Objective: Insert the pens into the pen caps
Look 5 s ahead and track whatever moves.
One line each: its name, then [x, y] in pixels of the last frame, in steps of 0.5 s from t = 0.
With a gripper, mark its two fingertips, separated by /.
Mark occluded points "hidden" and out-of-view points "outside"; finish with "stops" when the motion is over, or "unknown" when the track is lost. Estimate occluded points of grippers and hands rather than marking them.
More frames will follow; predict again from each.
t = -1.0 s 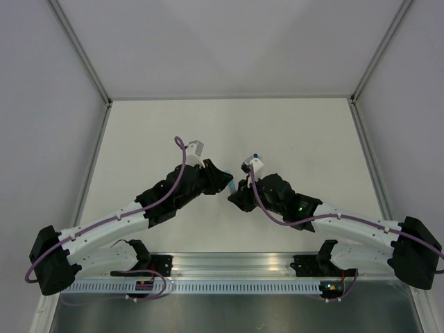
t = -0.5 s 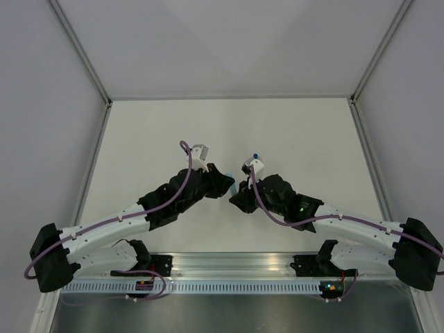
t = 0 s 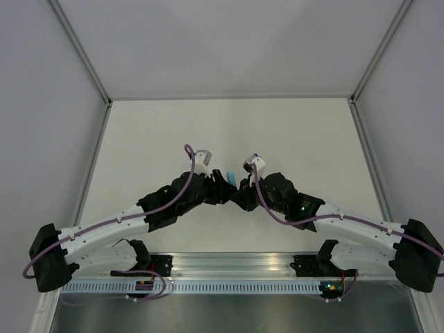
light blue capped highlighter pen: [232, 185] [230, 187] [228, 196] [228, 201] [229, 206] [232, 205] [231, 203] [230, 205] [230, 206] [232, 209] [231, 211]
robot's left gripper: [225, 186]/[236, 188] [223, 185]/[238, 194] [219, 172]/[232, 185] [227, 175]/[236, 187] [237, 186]/[238, 186] [241, 206]/[241, 206] [231, 196]/[233, 211] [227, 172]/[235, 189] [235, 179]/[244, 192] [242, 191]/[243, 193] [243, 199]/[243, 202]
robot's right gripper: [230, 197]/[232, 195] [228, 199]/[230, 197] [224, 209]/[225, 207] [223, 214]/[223, 211] [225, 219]/[225, 217] [227, 216]/[227, 213] [225, 214]/[226, 212] [225, 219]/[225, 216] [225, 220]/[225, 217] [225, 220]/[225, 218] [229, 223]/[229, 221]

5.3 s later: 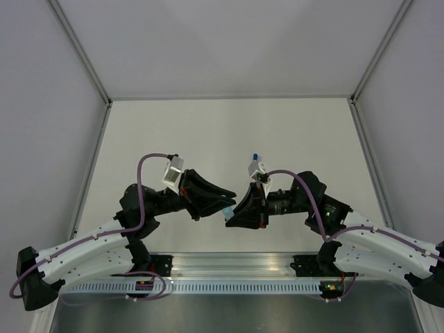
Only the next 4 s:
light blue capped highlighter pen: [228, 211] [225, 209] [223, 204] [224, 189] [230, 171] [236, 167] [241, 171] stops
robot's left gripper: [238, 197]/[237, 201] [236, 194]/[235, 198] [236, 190]/[237, 193] [208, 153]/[224, 169] [192, 184]/[213, 191] [186, 176]/[209, 182] stops
robot's right gripper: [226, 221]/[225, 218] [223, 217]/[223, 215] [221, 214]/[221, 211] [220, 205]/[221, 203] [224, 176]/[226, 176] [236, 176]/[238, 177] [241, 174]/[247, 175] [246, 170]/[253, 171] [250, 169]/[269, 168]

